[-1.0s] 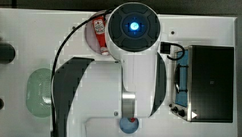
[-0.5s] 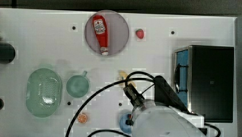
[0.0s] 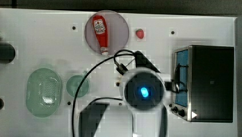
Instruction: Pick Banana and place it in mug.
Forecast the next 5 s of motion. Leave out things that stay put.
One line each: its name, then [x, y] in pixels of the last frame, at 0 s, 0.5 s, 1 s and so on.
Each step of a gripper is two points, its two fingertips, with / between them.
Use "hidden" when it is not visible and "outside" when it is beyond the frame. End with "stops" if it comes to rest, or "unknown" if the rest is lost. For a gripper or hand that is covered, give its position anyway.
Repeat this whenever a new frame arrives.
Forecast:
yellow peeled toy banana: hidden hidden hidden hidden hidden hidden hidden [98, 86] [73, 87] [74, 89] [78, 86]
gripper: [140, 89]/[125, 73] [133, 89]/[119, 79] [130, 88]/[117, 81] [130, 89]/[119, 83] [127, 82]/[121, 79] [129, 83]/[122, 80] [134, 89]/[125, 84] [112, 88]/[103, 83] [68, 99]/[61, 93] [70, 99]/[64, 93] [77, 98]/[67, 85]

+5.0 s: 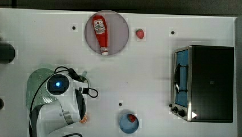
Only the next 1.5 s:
gripper: [76, 98]/[67, 86] [81, 90]/[70, 75] [93, 81]/[80, 60] [152, 87]/[139, 60]

